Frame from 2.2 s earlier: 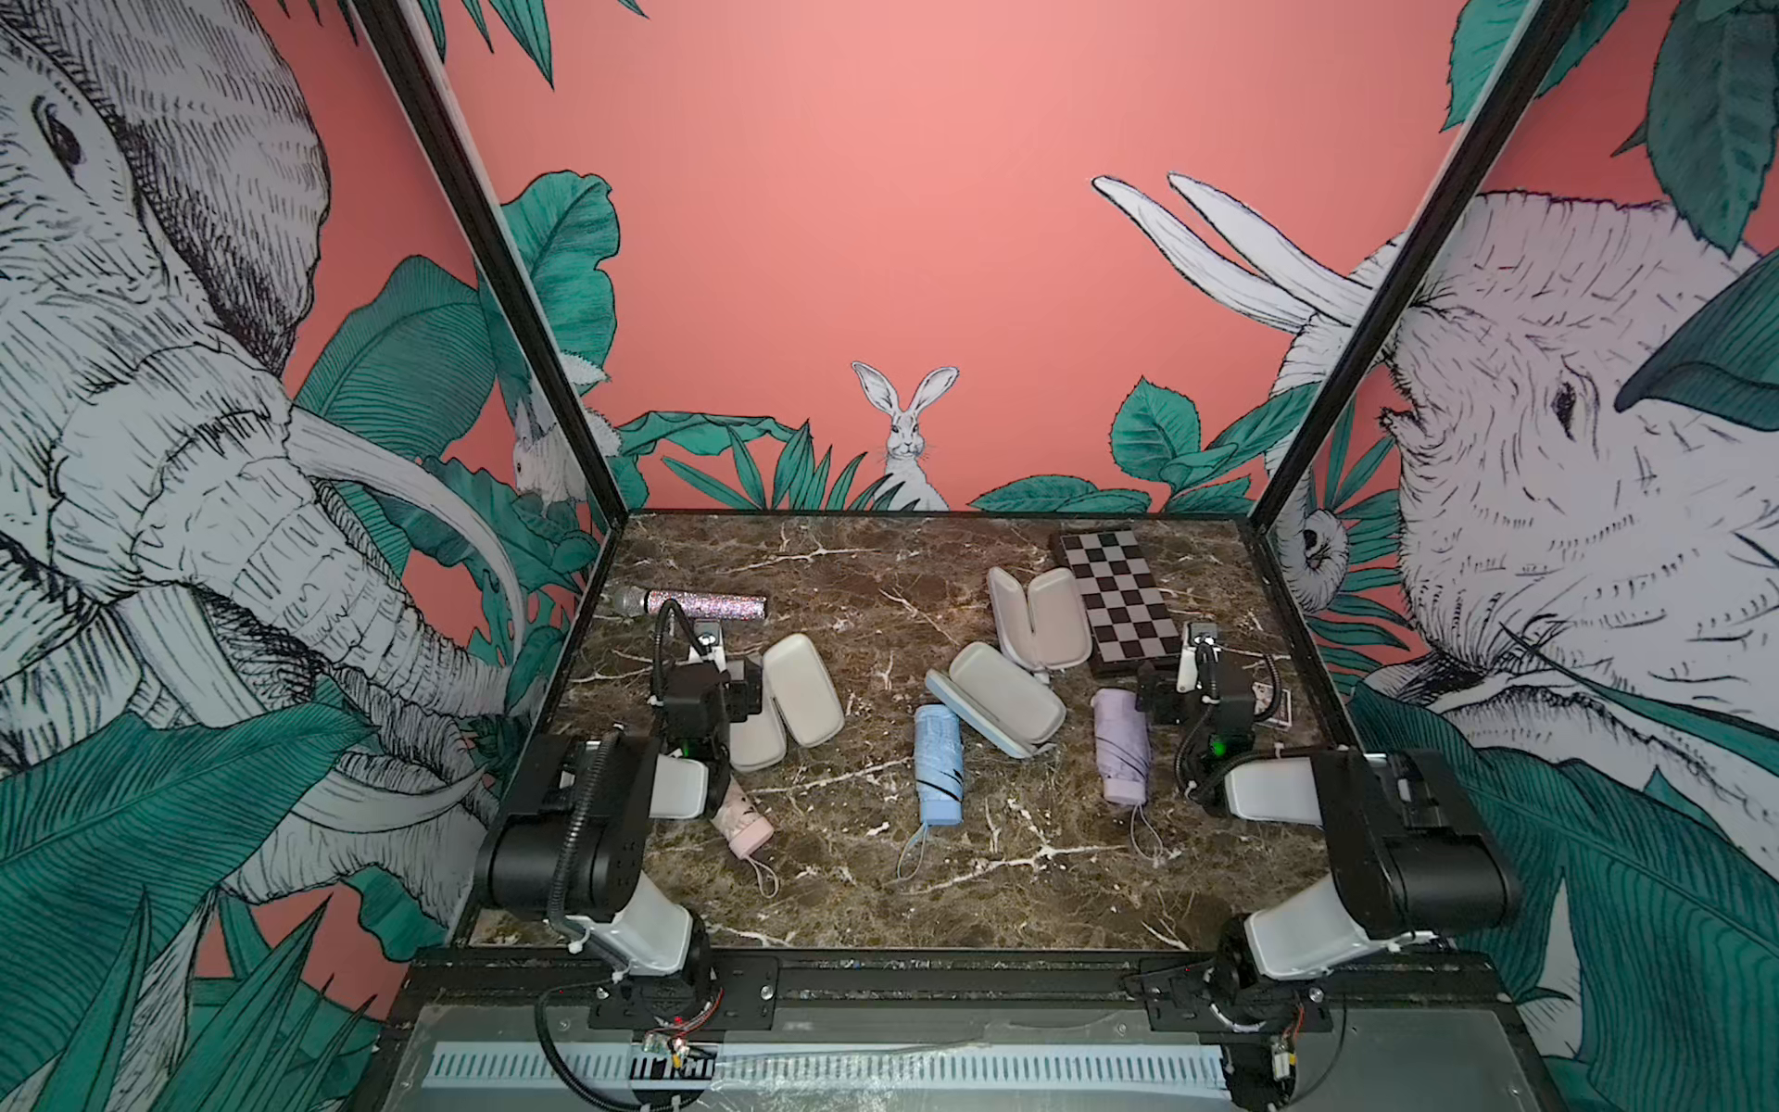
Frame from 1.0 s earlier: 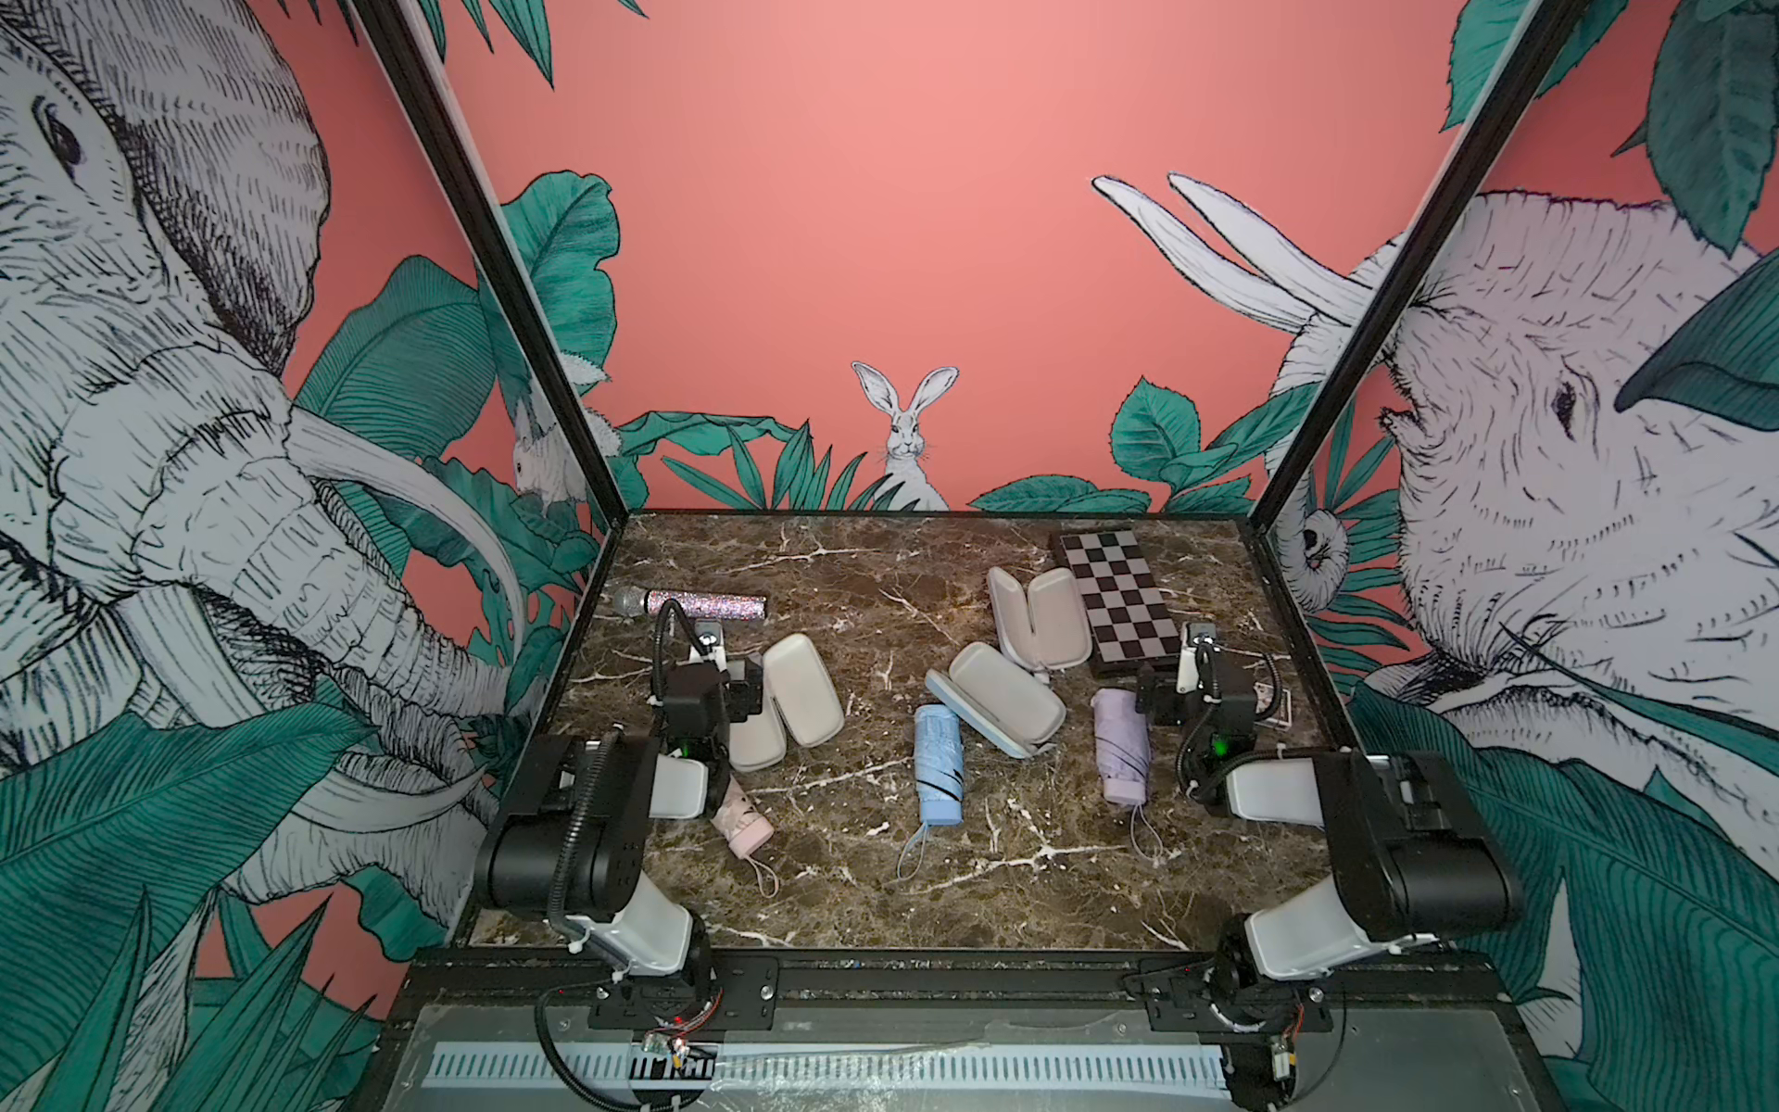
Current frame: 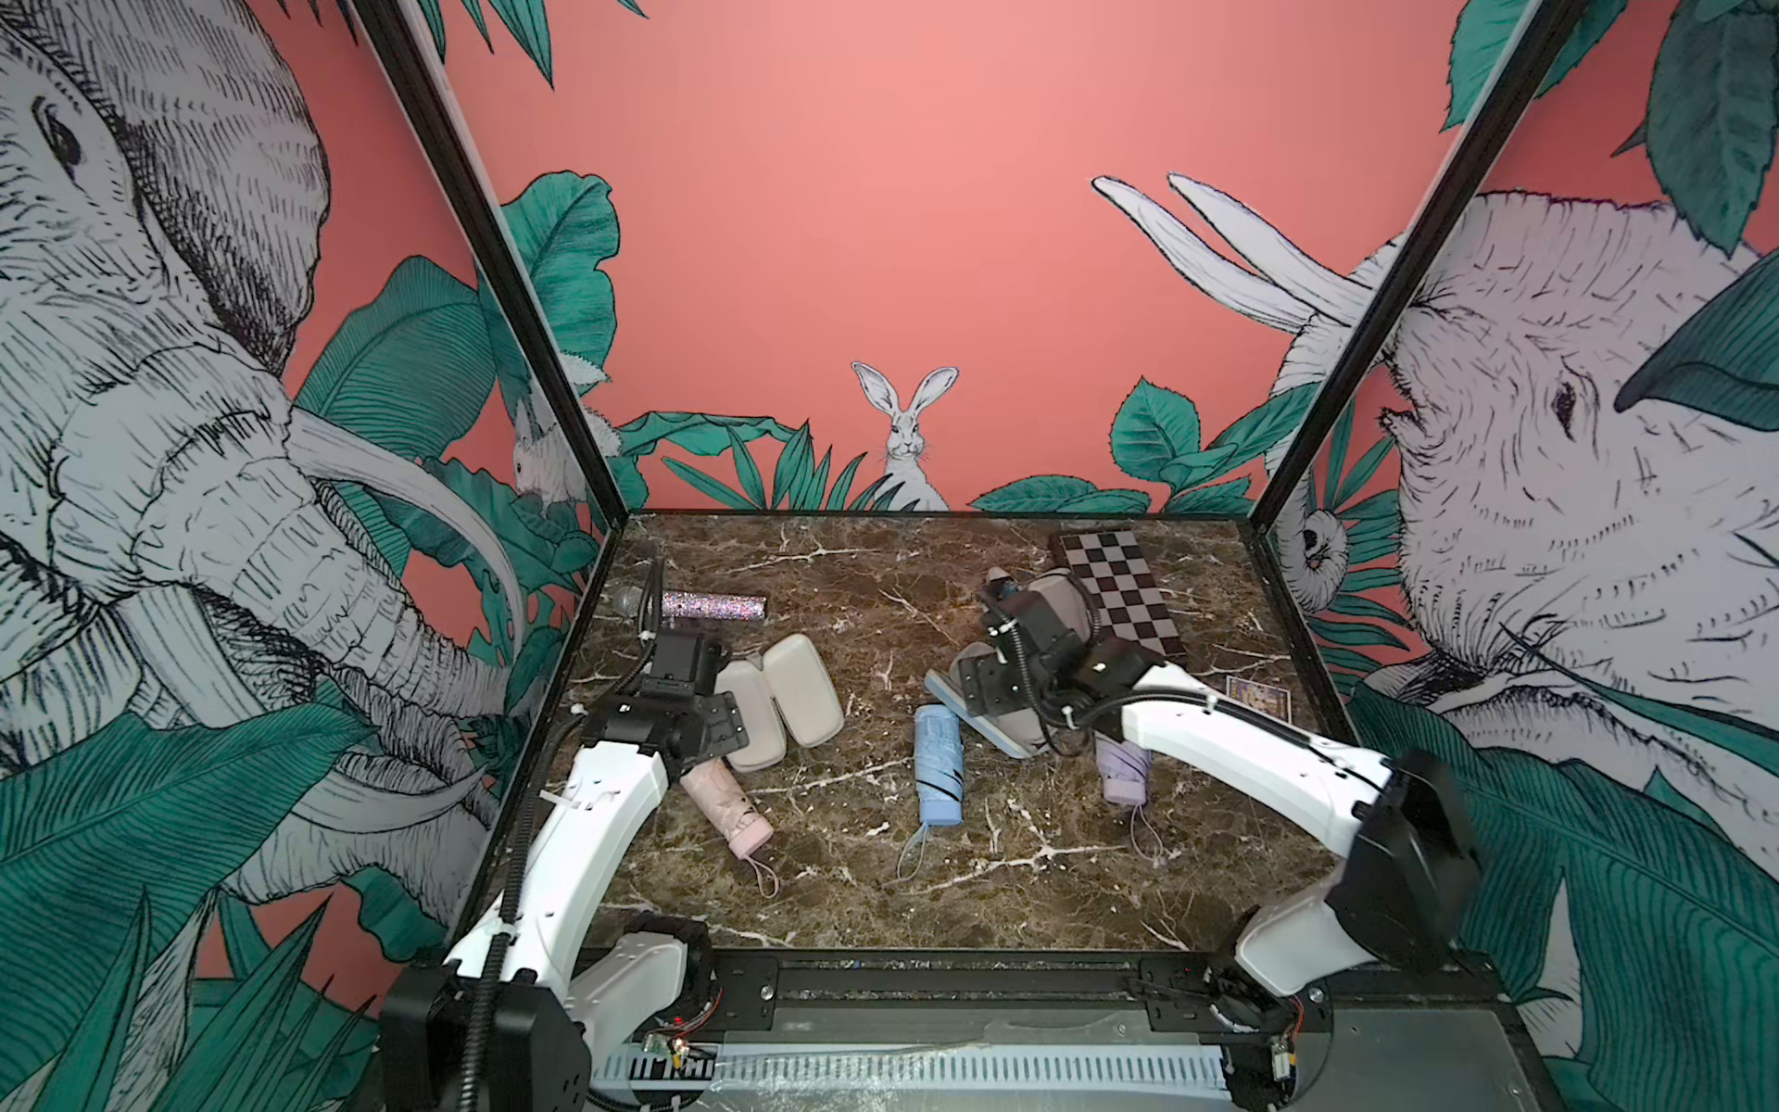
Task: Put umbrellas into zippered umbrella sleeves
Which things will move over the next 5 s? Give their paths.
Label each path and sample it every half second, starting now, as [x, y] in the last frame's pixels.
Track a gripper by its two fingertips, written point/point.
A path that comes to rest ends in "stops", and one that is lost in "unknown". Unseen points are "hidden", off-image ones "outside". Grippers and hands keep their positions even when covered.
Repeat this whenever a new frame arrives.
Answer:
pink zippered umbrella sleeve: [775, 701] [775, 697] [794, 677] [814, 656] [814, 656] [814, 656] [814, 656] [842, 659] [842, 721] [839, 752] [837, 753]
pink folded umbrella: [725, 806] [733, 800] [762, 795] [788, 791] [788, 788] [822, 767] [920, 714] [926, 712] [888, 683] [870, 675] [870, 701]
blue zippered umbrella sleeve: [995, 701] [1001, 697] [1017, 690] [1031, 684] stops
robot's left gripper: [662, 750]/[722, 727] [685, 815]/[732, 783] [771, 783]/[798, 767] [731, 762]/[769, 733] [697, 743]/[728, 713] [724, 731]/[756, 698] [789, 716]/[816, 687] [799, 696]/[803, 691] [790, 725]/[790, 725] [784, 750]/[785, 750] [774, 754]/[775, 753]
robot's right gripper: [962, 677]/[1020, 665] [865, 752]/[915, 725] [927, 732]/[975, 708] [813, 767]/[870, 743] [766, 798]/[811, 781] [823, 800]/[845, 791] [904, 719]/[928, 717] [913, 711]/[936, 710] [882, 696]/[905, 690] [847, 674]/[869, 667] [856, 716]/[879, 710]

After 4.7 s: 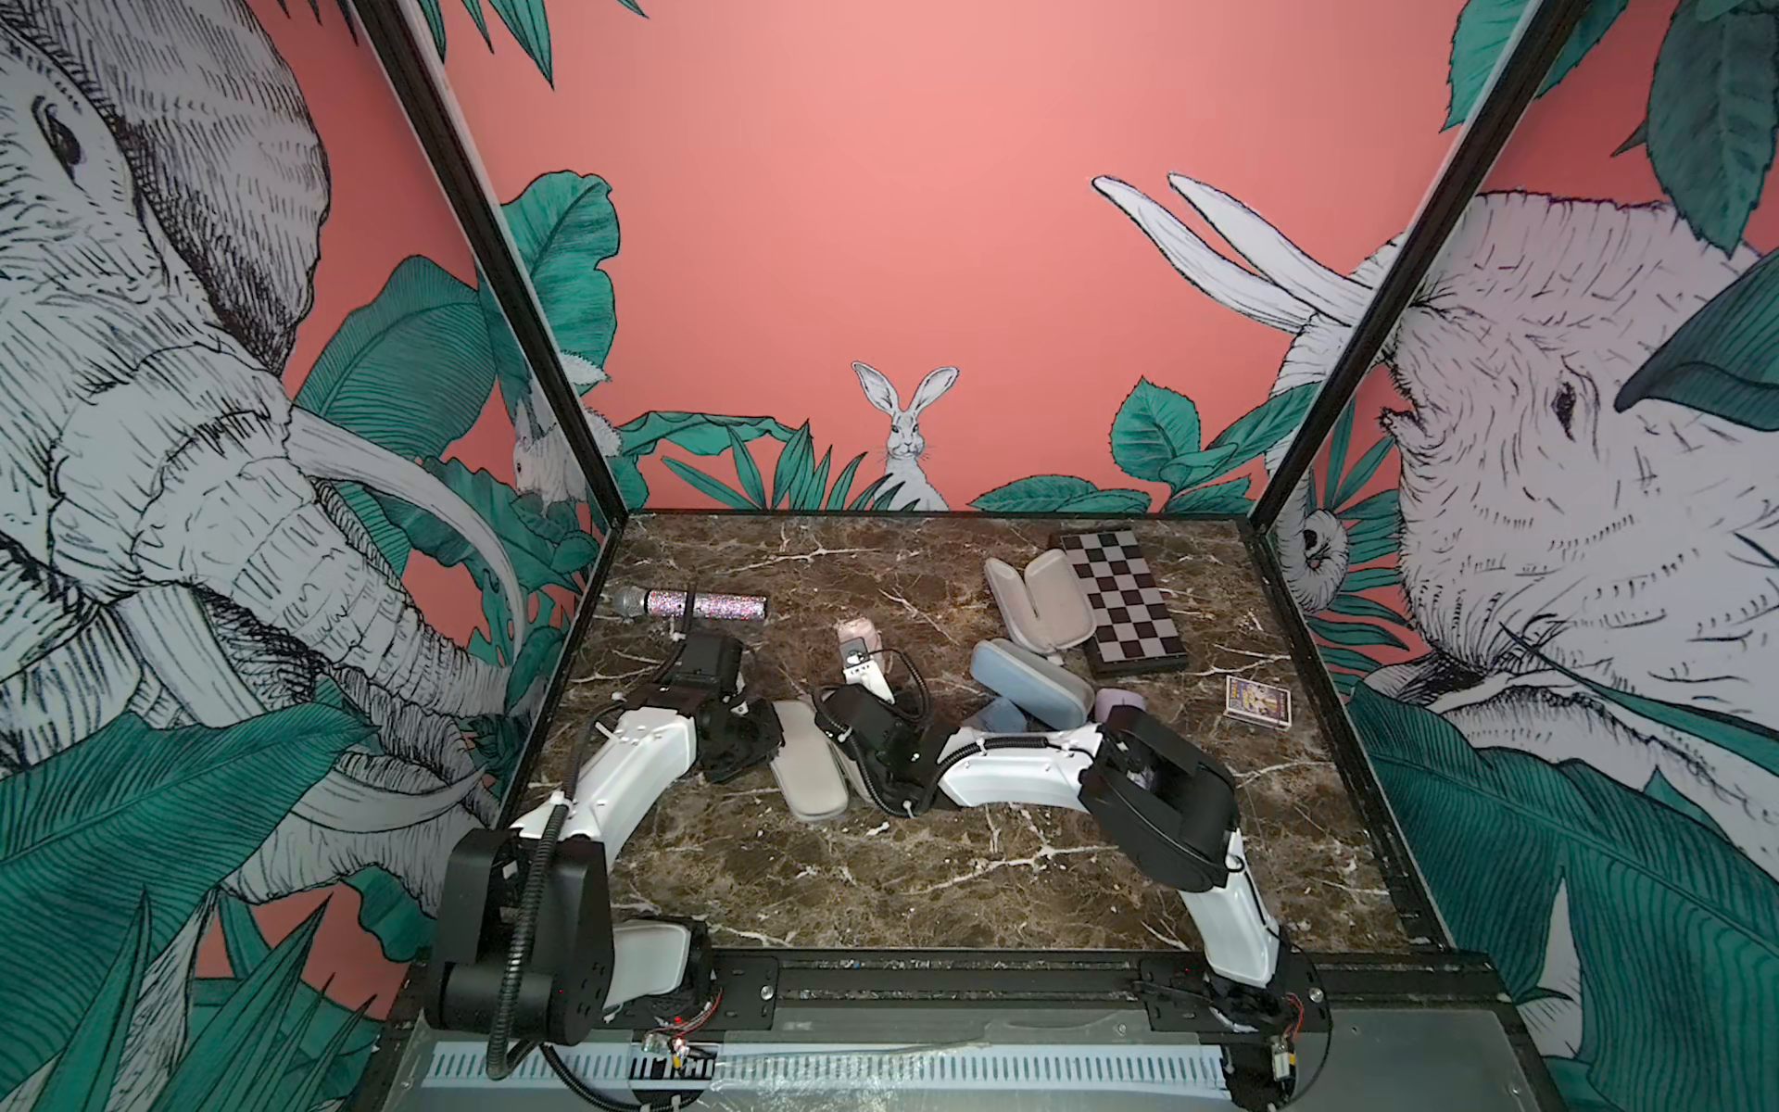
pink folded umbrella: [870, 678] [870, 716] [872, 736] [872, 742] [870, 749] [872, 748] [874, 745] [876, 742] [877, 746] [878, 748] hidden
robot's left gripper: [775, 751]/[775, 751] [774, 752]/[775, 752] [775, 749]/[776, 749] [776, 745]/[776, 745] [778, 746]/[778, 746] [779, 740]/[779, 739] [781, 720]/[809, 703] [811, 704]/[837, 680] [847, 698]/[869, 677] stops
robot's right gripper: [856, 688]/[879, 682] [855, 729]/[877, 723] [847, 741]/[870, 734] [844, 749]/[873, 739] [822, 693]/[865, 679] [838, 716]/[860, 709] [854, 692]/[897, 684] [882, 723]/[921, 728] [874, 711]/[905, 731] [863, 706]/[895, 731] [857, 728]/[894, 742]

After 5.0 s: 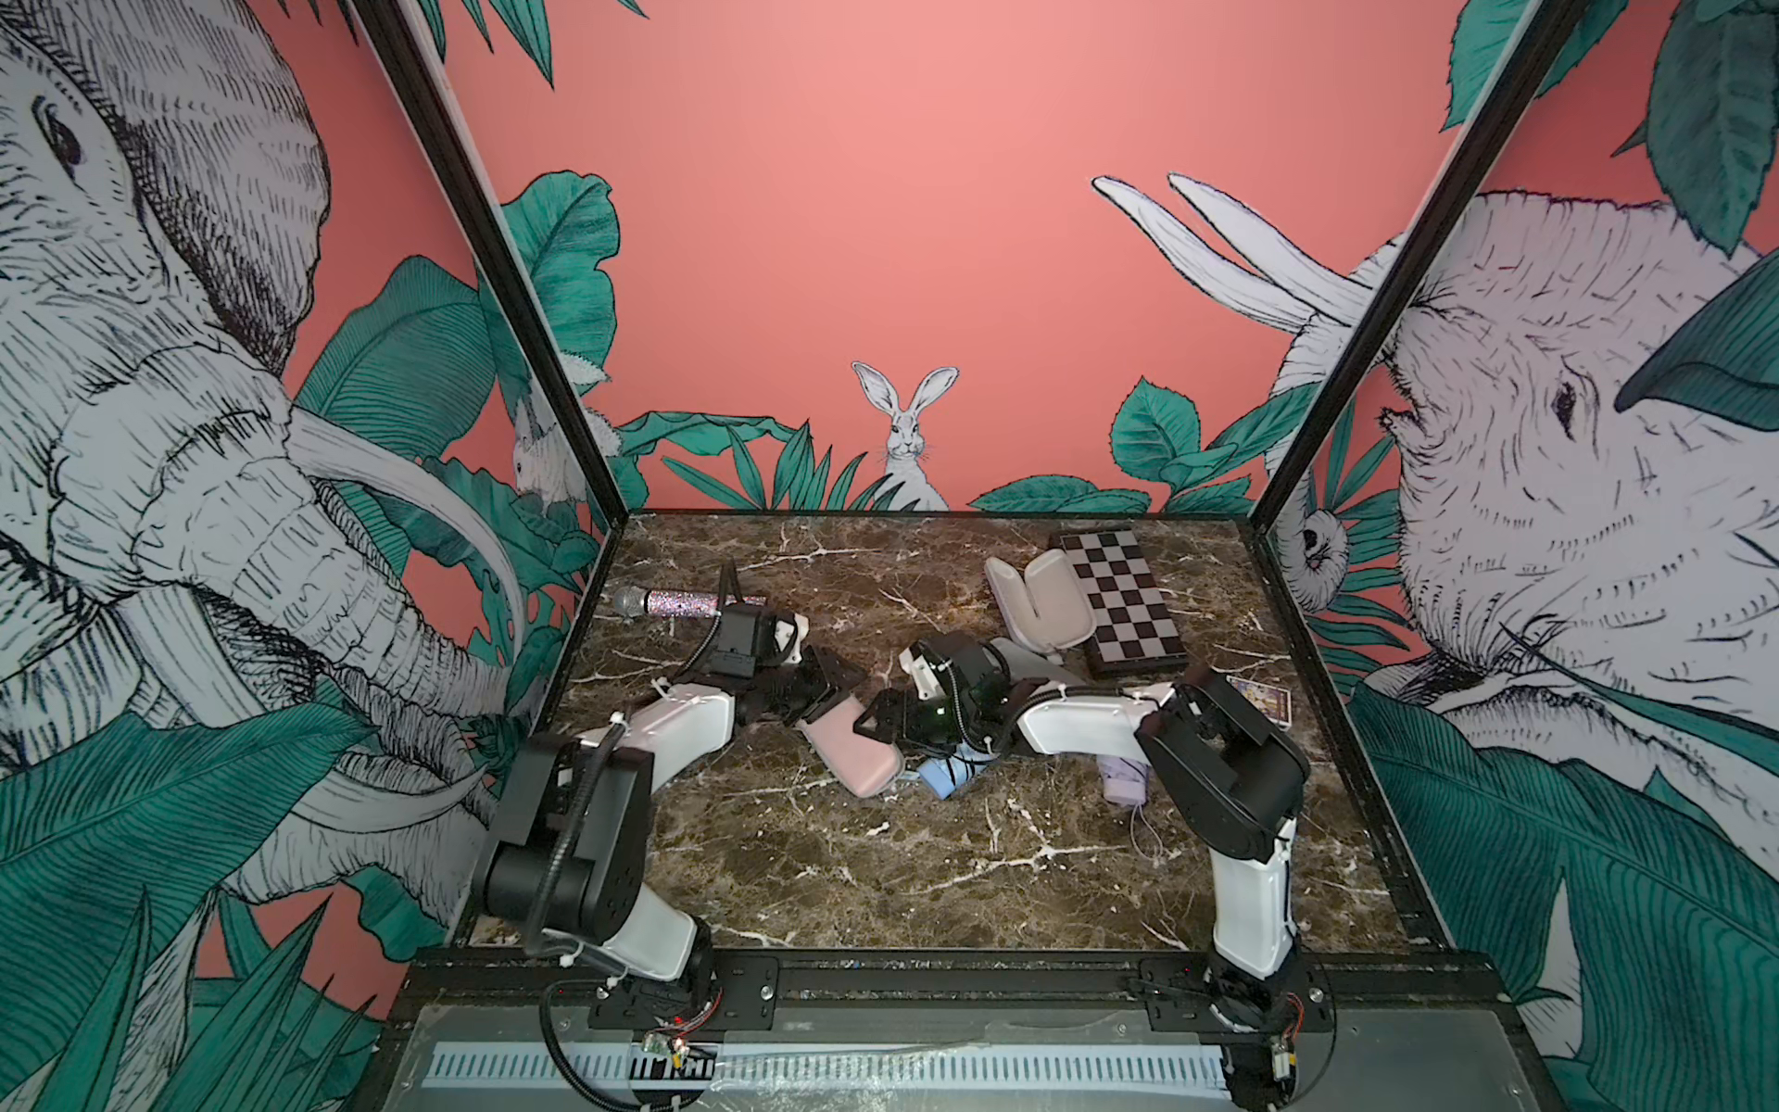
robot's left gripper: [847, 688]/[863, 673] [801, 758]/[828, 736] [836, 746]/[848, 734] [797, 720]/[819, 706] [813, 660]/[835, 647] [831, 687]/[850, 675] [823, 712]/[843, 700] [796, 736]/[817, 724] [754, 733]/[780, 719] [816, 657]/[845, 646] [826, 660]/[851, 649]
robot's right gripper: [857, 728]/[894, 742] [863, 732]/[893, 740] [851, 745]/[884, 754] [859, 737]/[888, 734] [856, 738]/[892, 713] [864, 718]/[912, 712] [851, 814]/[903, 832] [872, 782]/[917, 800] [863, 738]/[903, 746] [862, 732]/[908, 736] [866, 698]/[911, 705]

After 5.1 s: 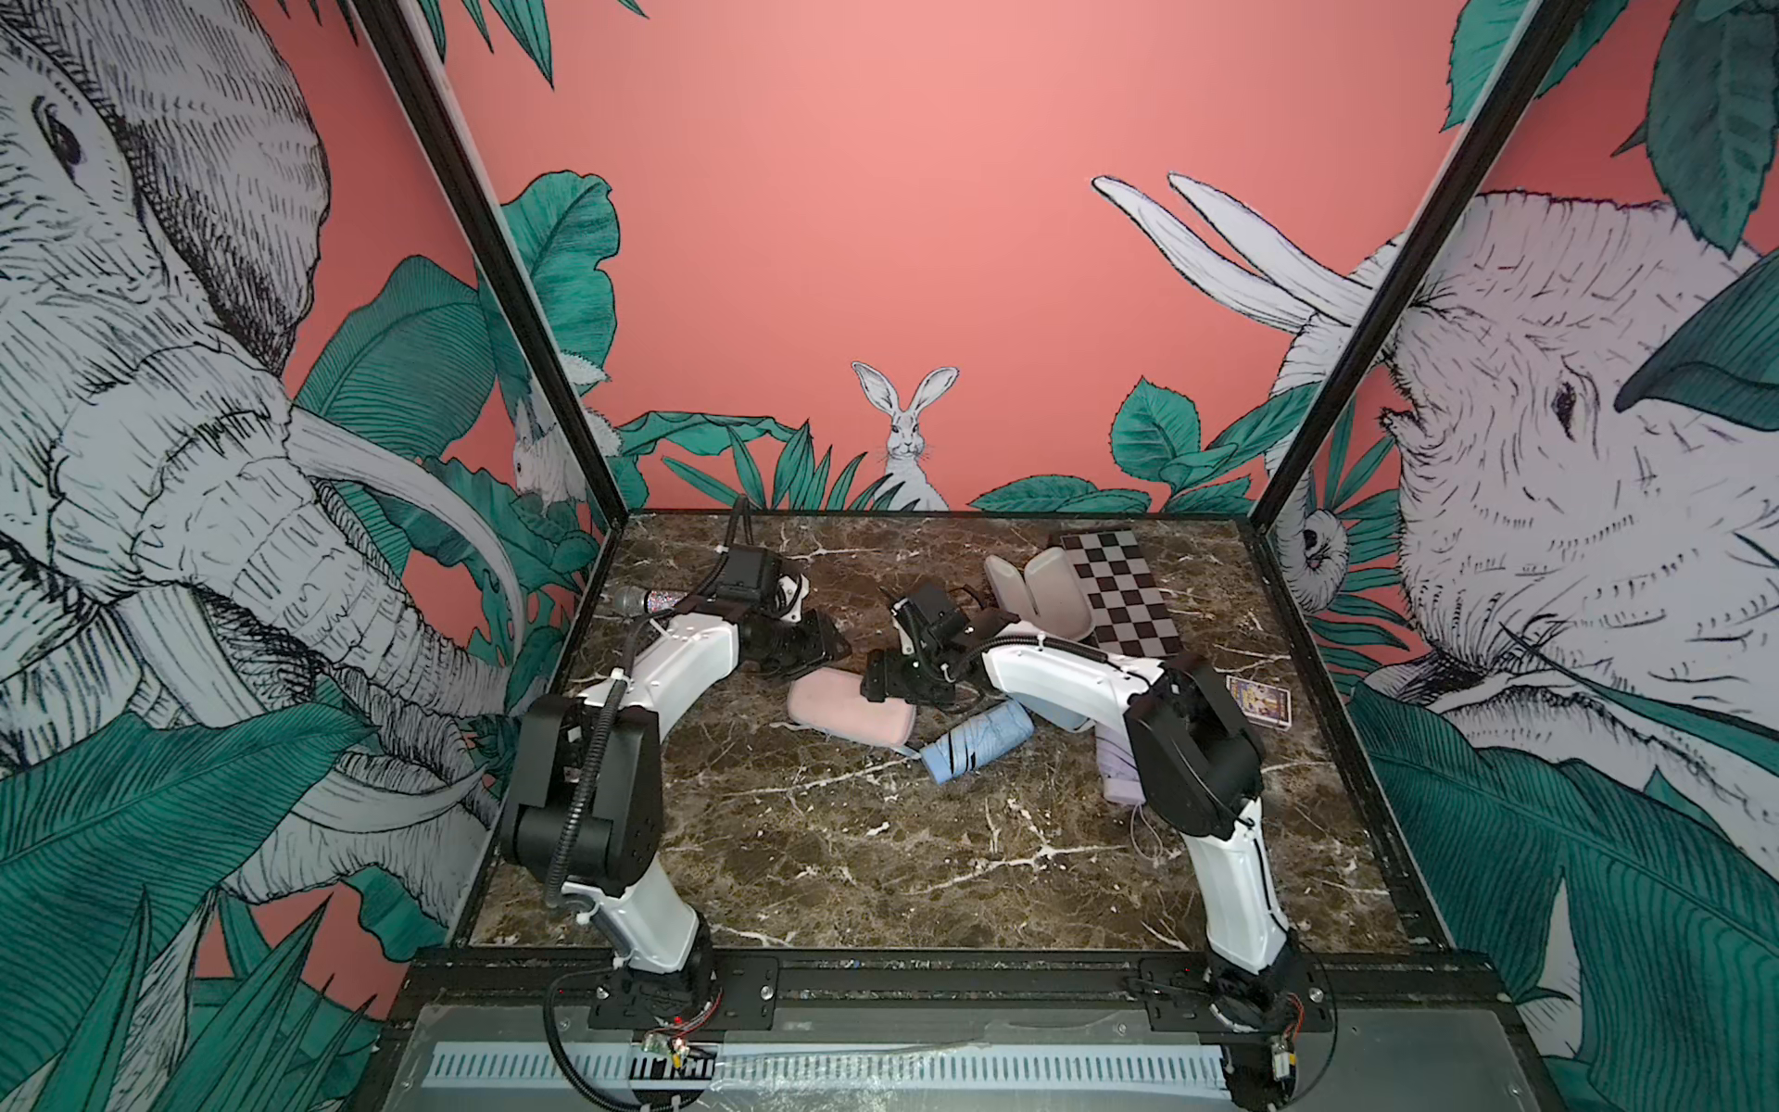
pink zippered umbrella sleeve: [851, 709] [848, 706] [856, 692] [851, 684] [845, 676] [848, 673] [859, 667] stops
robot's left gripper: [825, 660]/[850, 649] [843, 698]/[854, 692] [850, 692]/[857, 686] [846, 677]/[854, 671] [773, 650]/[801, 627] [783, 677]/[823, 651] [818, 673]/[844, 640] [837, 683]/[855, 650] [821, 677]/[844, 646] [832, 665]/[841, 650] [842, 660]/[849, 646]
robot's right gripper: [861, 690]/[905, 697] [853, 684]/[895, 691] [871, 683]/[917, 686] [881, 711]/[930, 721] [867, 675]/[907, 686] [876, 667]/[907, 677] [886, 662]/[907, 672] [882, 662]/[898, 672] stops

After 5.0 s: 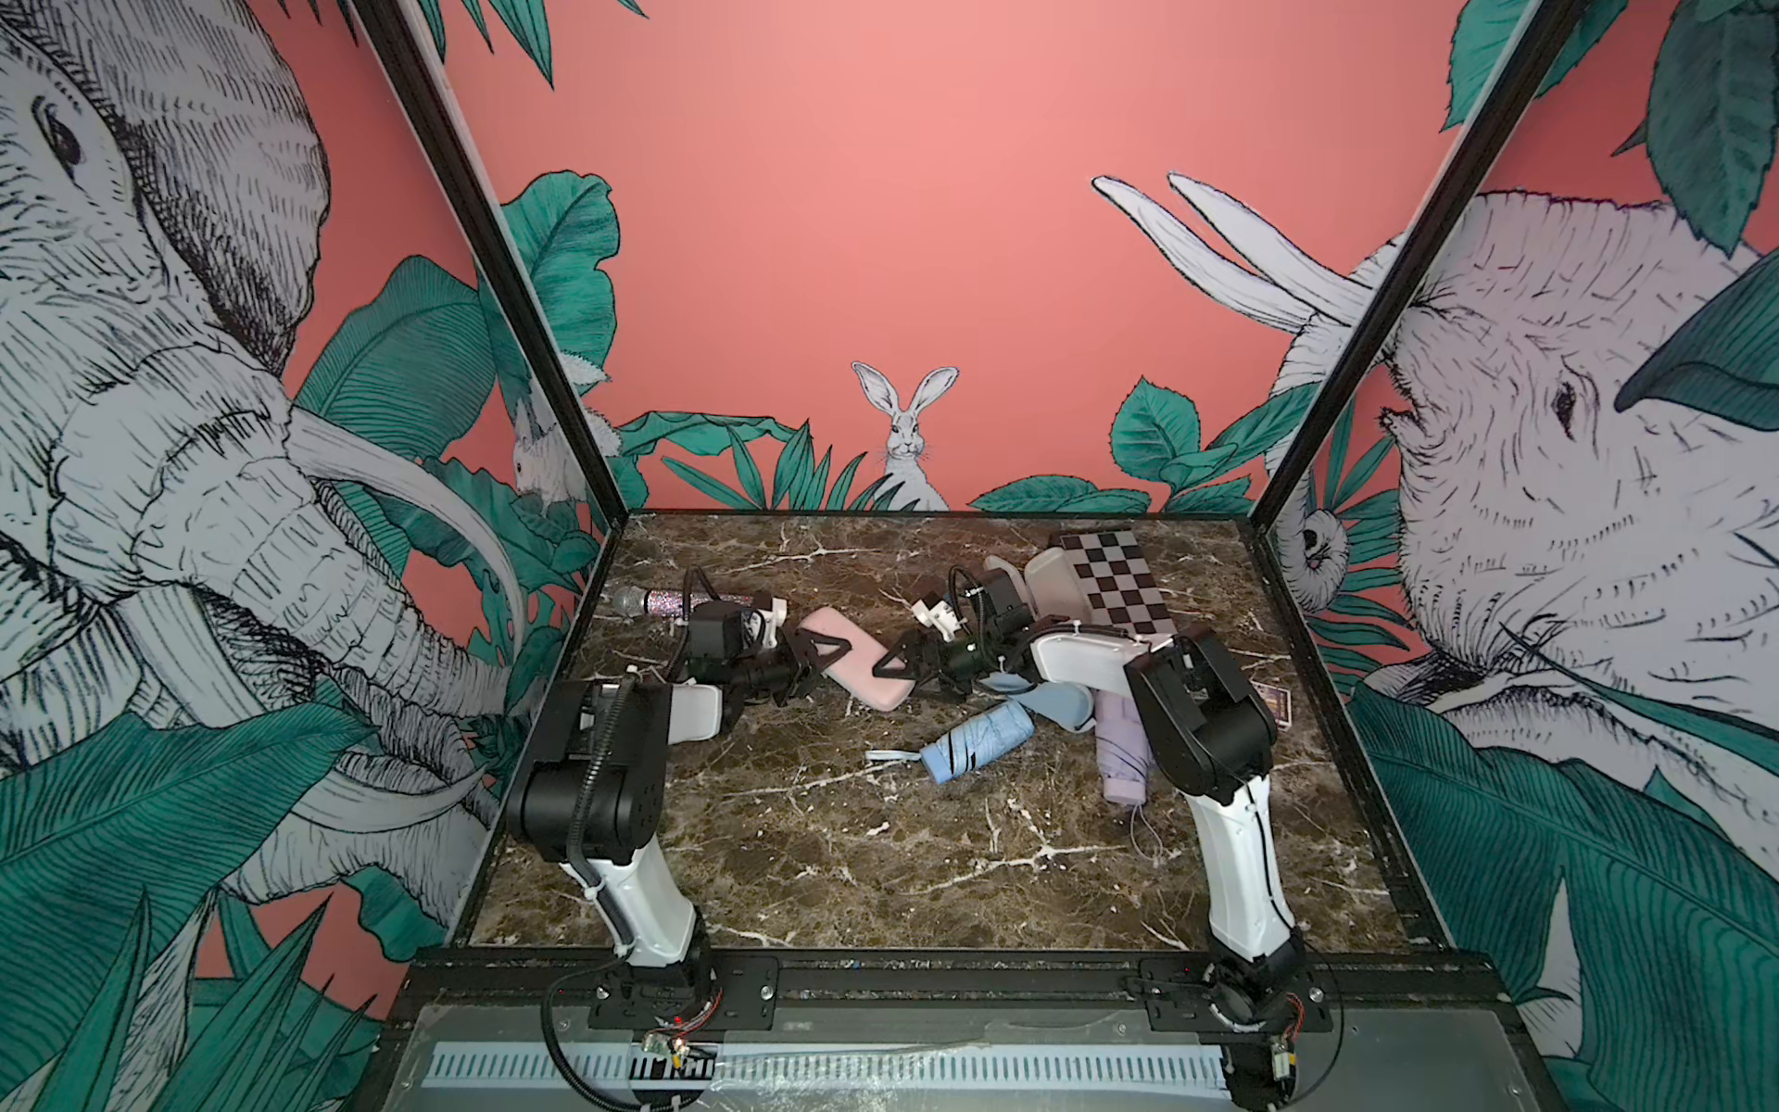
robot's left gripper: [842, 660]/[849, 646] [856, 651]/[861, 638] [828, 661]/[841, 631] [830, 669]/[848, 635] [831, 661]/[839, 643] [787, 656]/[797, 636] [787, 661]/[799, 640] [796, 655]/[808, 634] [800, 651]/[812, 631] [800, 653]/[813, 633] [794, 633]/[806, 614]
robot's right gripper: [875, 674]/[905, 694] [876, 662]/[886, 676] [875, 673]/[878, 683] [871, 697]/[873, 708] [880, 673]/[886, 698] [878, 707]/[907, 713] [829, 701]/[853, 700] [822, 702]/[842, 701] [836, 693]/[836, 693] [882, 703]/[882, 703] [921, 689]/[921, 689]

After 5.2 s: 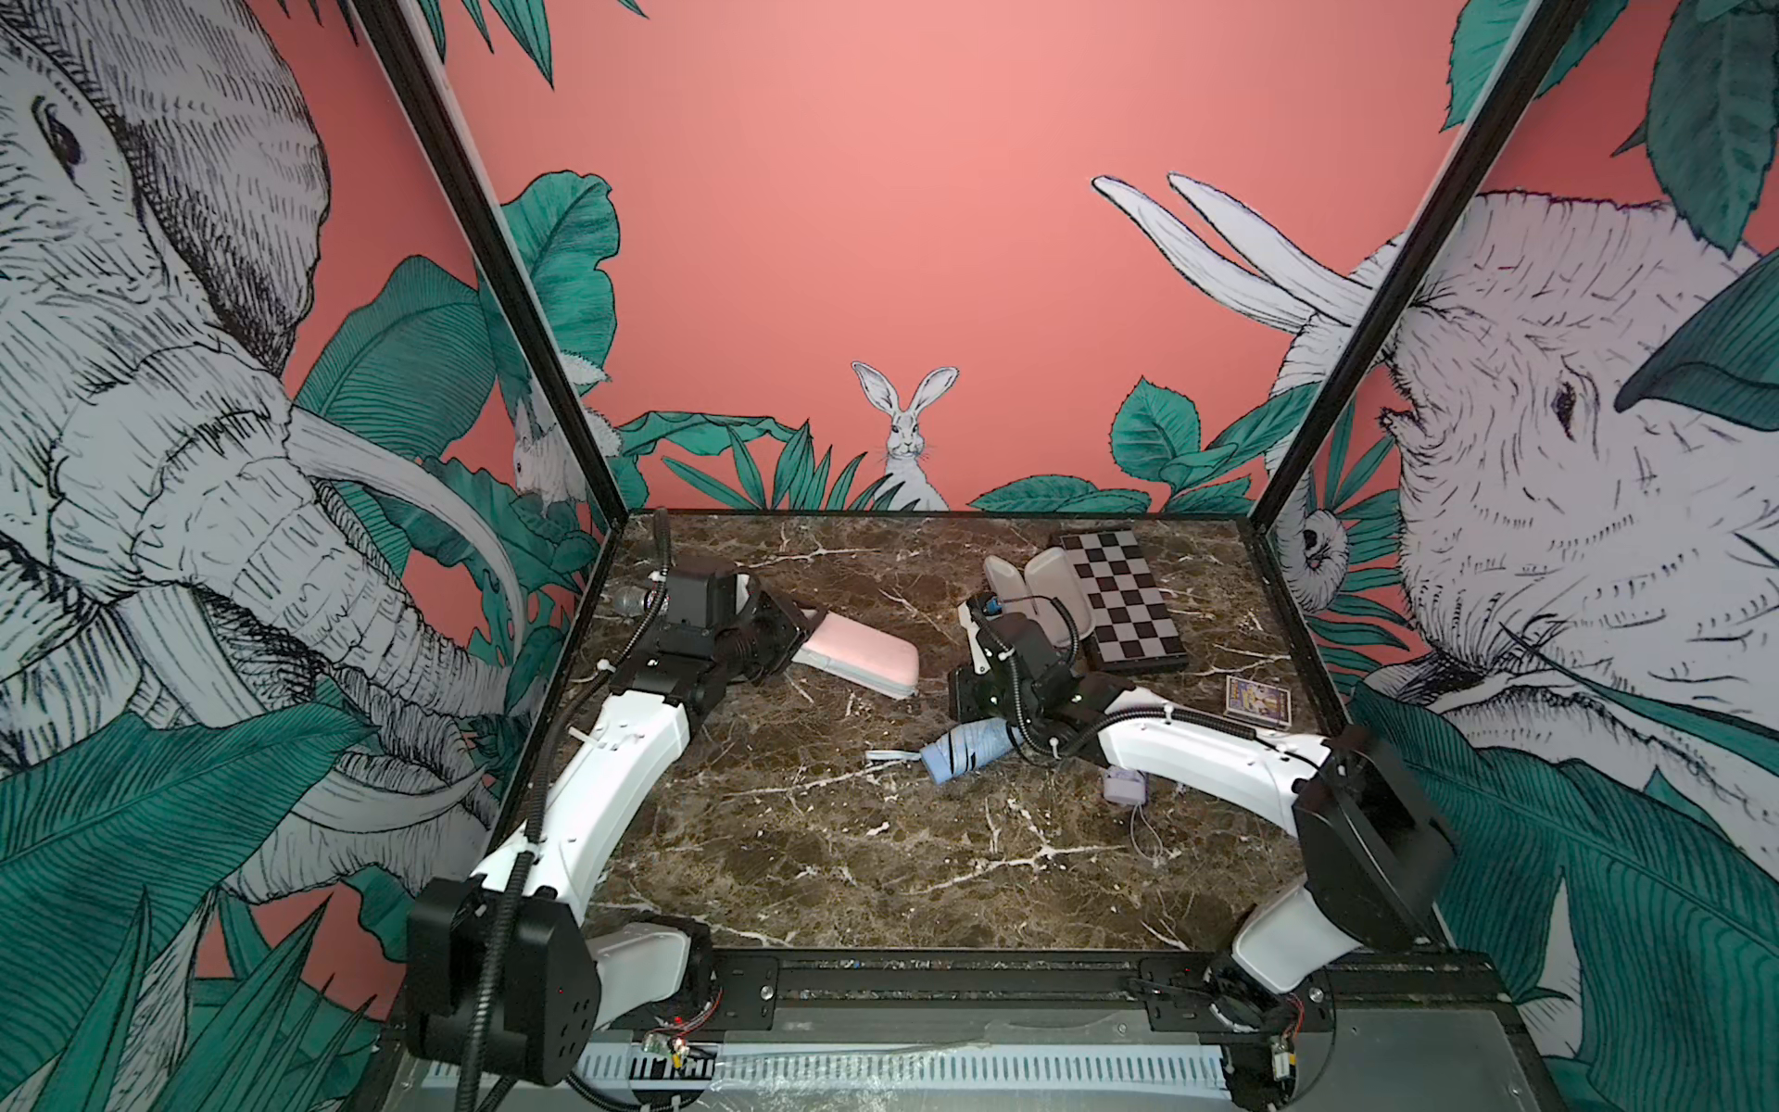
pink zippered umbrella sleeve: [856, 656] [867, 662] [869, 659] [866, 660] [866, 667] [869, 672] [874, 681] [882, 686] [882, 662] [873, 632] [864, 614]
robot's left gripper: [812, 628]/[825, 610] [826, 621]/[838, 605] [834, 622]/[845, 607] [832, 624]/[843, 609] [828, 627]/[840, 613] [839, 631]/[851, 618] [853, 647]/[864, 635] [864, 644]/[874, 633] [872, 615]/[880, 604] [834, 631]/[862, 601] [843, 624]/[861, 598]
robot's right gripper: [945, 679]/[945, 679] [928, 741]/[944, 728] [910, 719]/[924, 703] [910, 715]/[918, 707] [915, 715]/[915, 715] [931, 685]/[931, 685] [952, 677]/[975, 669] [905, 686]/[922, 690] [898, 660]/[901, 663] [862, 638]/[868, 643] [857, 630]/[864, 636]

